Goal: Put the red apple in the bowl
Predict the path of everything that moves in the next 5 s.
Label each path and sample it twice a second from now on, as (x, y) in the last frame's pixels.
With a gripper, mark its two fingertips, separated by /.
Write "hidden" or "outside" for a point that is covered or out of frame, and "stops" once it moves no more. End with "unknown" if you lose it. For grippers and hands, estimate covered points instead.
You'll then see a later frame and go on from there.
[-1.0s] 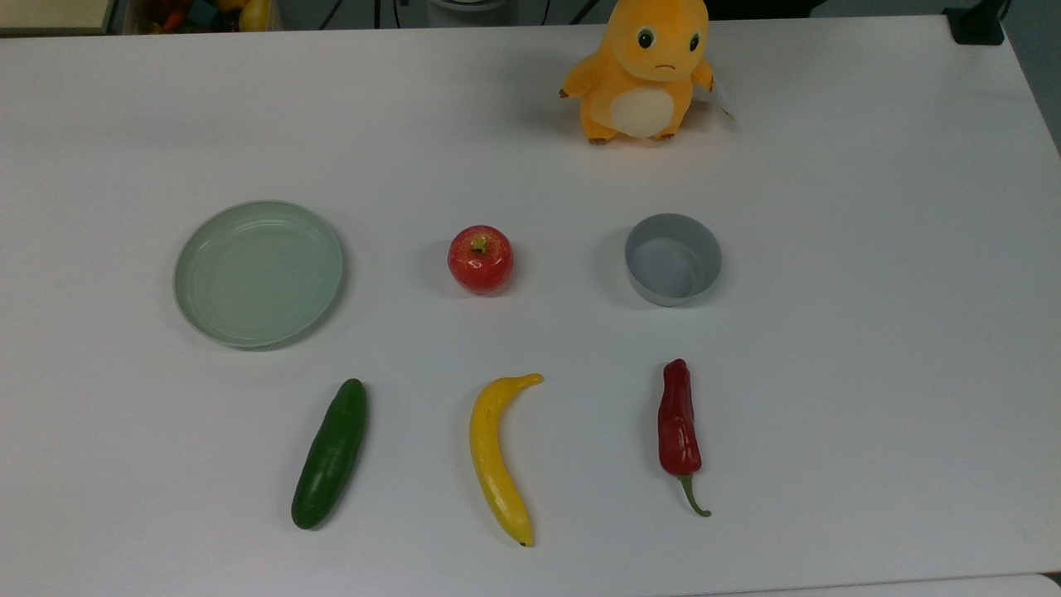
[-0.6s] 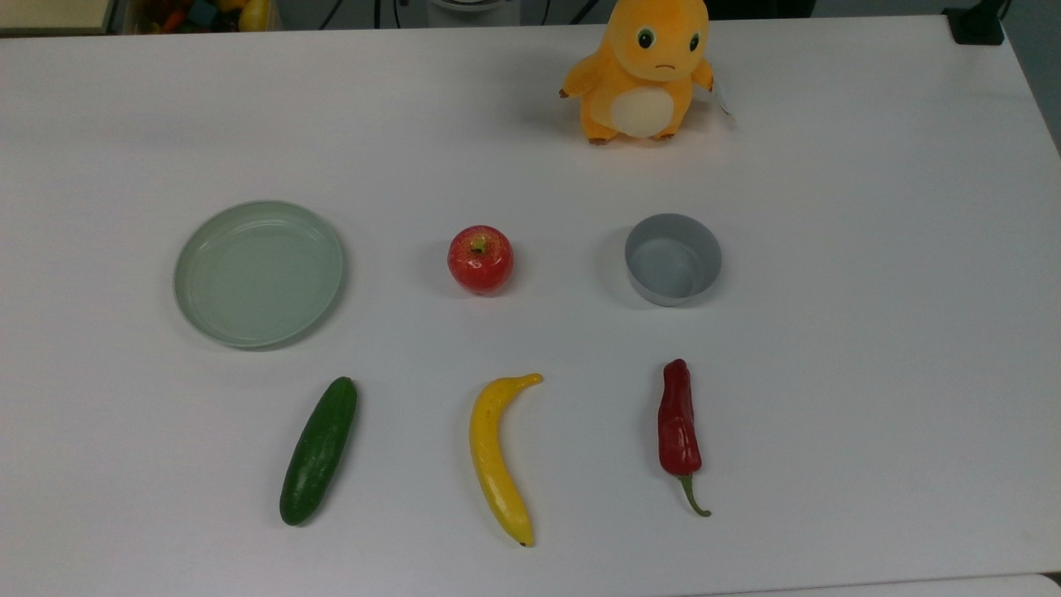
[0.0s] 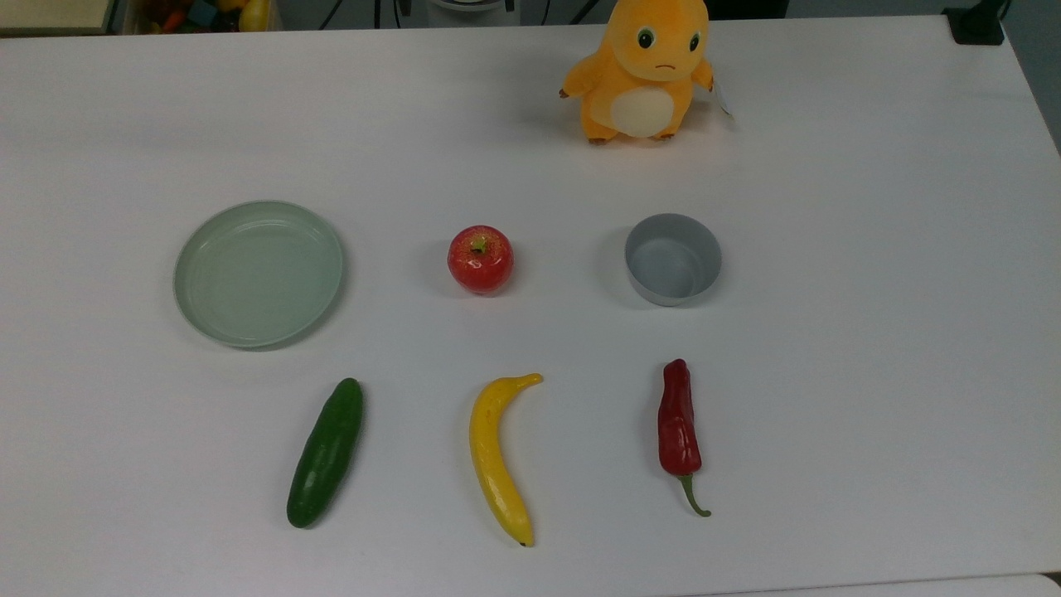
red apple: (481, 260) (481, 260) (481, 260) (481, 260) (481, 260) (481, 260) (481, 260) (482, 260) (482, 260) (478, 239) (507, 176)
gripper: (411, 12)/(504, 7) (414, 80)/(505, 78) (420, 132)/(506, 130) (422, 170)/(503, 167) (423, 205)/(501, 203) (434, 247)/(508, 245) (443, 258)/(515, 256) (452, 260)/(517, 255) (455, 261)/(512, 256) (447, 244)/(508, 240) (469, 176)/(536, 170)

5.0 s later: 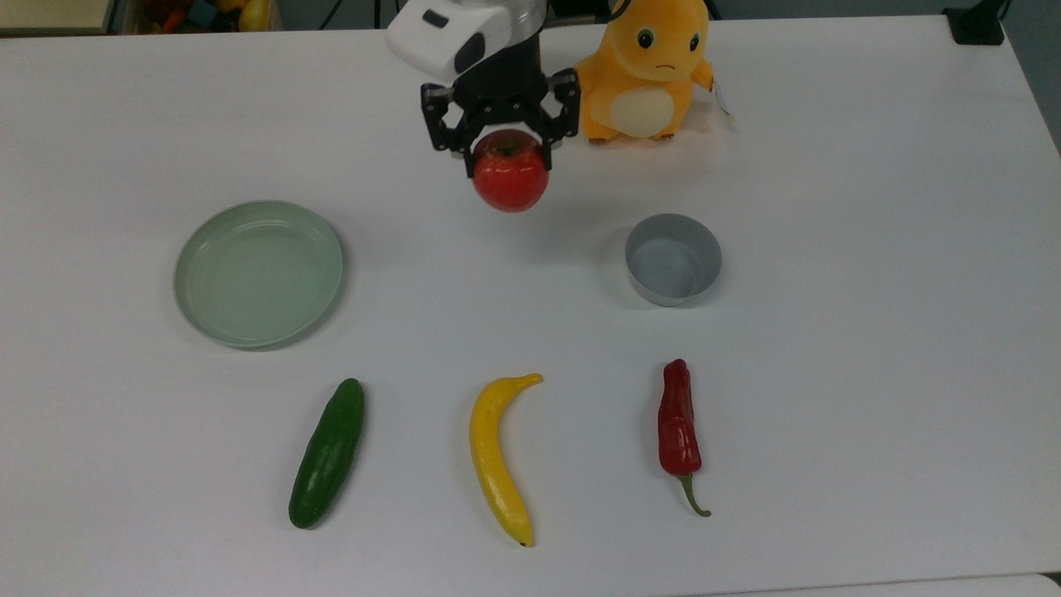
red apple: (509, 171) (616, 169) (667, 216) (686, 253) (693, 253) (689, 253) (680, 254) stops
gripper: (473, 172)/(541, 165) (594, 153)/(661, 148) (650, 227)/(714, 221) (658, 253)/(718, 247) (667, 251)/(727, 243) (661, 247)/(736, 239) (659, 228)/(736, 221) (602, 111)/(690, 107) (507, 5)/(601, 9) outside outside

